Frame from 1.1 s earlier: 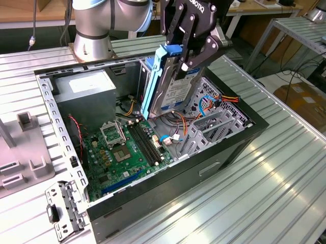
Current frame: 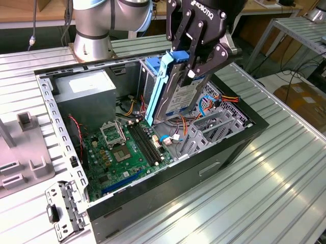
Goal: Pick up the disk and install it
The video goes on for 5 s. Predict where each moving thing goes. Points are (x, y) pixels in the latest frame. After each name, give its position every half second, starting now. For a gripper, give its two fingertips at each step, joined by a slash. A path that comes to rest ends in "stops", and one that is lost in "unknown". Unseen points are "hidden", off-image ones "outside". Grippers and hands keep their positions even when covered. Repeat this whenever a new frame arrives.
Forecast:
hard disk in blue caddy: (180, 88) (183, 91) (186, 95) (189, 98) (192, 102) (204, 106) (205, 107) (206, 107) (207, 108) stops
gripper: (179, 74)/(188, 84) (182, 77)/(191, 88) (185, 79)/(194, 90) (188, 82)/(197, 94) (190, 85)/(200, 97) (202, 89)/(212, 100) (205, 90)/(215, 102) (206, 90)/(216, 102) (207, 91)/(217, 102) stops

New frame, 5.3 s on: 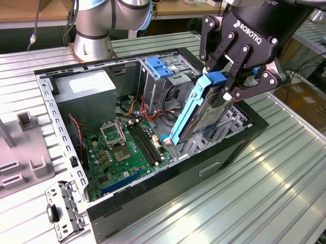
hard disk in blue caddy: (209, 108) (211, 108) (213, 107) (215, 107) (218, 106) (220, 105) (222, 104) (225, 103) (227, 102) (229, 101) (232, 100)
gripper: (209, 91)/(220, 103) (210, 91)/(221, 103) (212, 90)/(223, 102) (215, 89)/(225, 101) (217, 88)/(228, 100) (220, 87)/(230, 99) (222, 87)/(232, 98) (224, 86)/(235, 97) (226, 85)/(237, 96) (229, 84)/(239, 95) (232, 83)/(242, 93)

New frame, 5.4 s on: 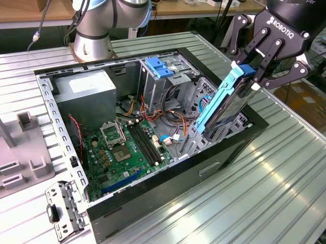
hard disk in blue caddy: (234, 99) (237, 98) (241, 96) (242, 96) (244, 95) (246, 94) (248, 93) (249, 92) (251, 92) (252, 91) (254, 91)
gripper: (235, 81)/(245, 92) (239, 80)/(249, 90) (243, 79)/(253, 89) (245, 78)/(255, 88) (247, 77)/(257, 87) (249, 76)/(259, 86) (251, 75)/(261, 85) (253, 74)/(263, 84) (255, 74)/(265, 83) (256, 73)/(266, 83) (258, 73)/(268, 82)

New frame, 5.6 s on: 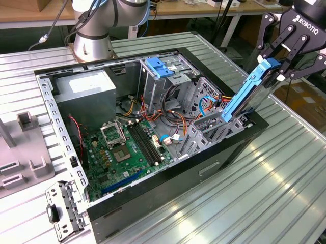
hard disk in blue caddy: (255, 90) (255, 90) (254, 91) (253, 92) (251, 93) (249, 94) (246, 94) (244, 95) (242, 96) (240, 97) (238, 97)
gripper: (260, 72)/(270, 81) (259, 72)/(269, 82) (259, 73)/(269, 82) (257, 74)/(267, 83) (254, 75)/(264, 84) (251, 76)/(261, 86) (249, 77)/(259, 87) (247, 78)/(257, 88) (246, 79)/(256, 88) (244, 79)/(254, 89) (242, 80)/(252, 90)

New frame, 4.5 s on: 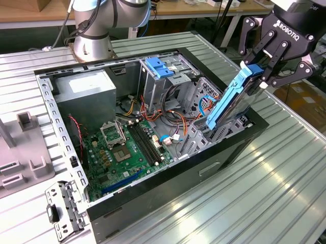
hard disk in blue caddy: (240, 97) (238, 97) (236, 98) (234, 98) (233, 99) (231, 99) (230, 100) (228, 100) (226, 99) (224, 99) (224, 97)
gripper: (244, 79)/(254, 89) (242, 80)/(252, 90) (239, 81)/(249, 91) (237, 81)/(247, 91) (235, 82)/(245, 92) (234, 83)/(244, 93) (232, 83)/(242, 93) (231, 84)/(240, 94) (229, 84)/(238, 94) (226, 83)/(235, 93) (228, 81)/(237, 91)

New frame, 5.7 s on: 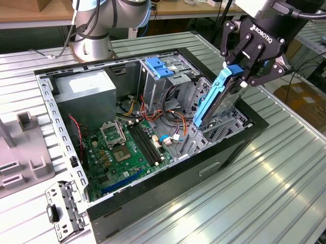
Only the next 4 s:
hard disk in blue caddy: (225, 95) (225, 96) (225, 97) (226, 99) (225, 100) (225, 101) (225, 102) stops
gripper: (227, 80)/(236, 89) (228, 80)/(237, 90) (228, 82)/(237, 92) (228, 84)/(237, 93) (229, 85)/(237, 95) (228, 87)/(237, 96) (228, 89)/(236, 98) (227, 90)/(236, 99) (227, 91)/(235, 100)

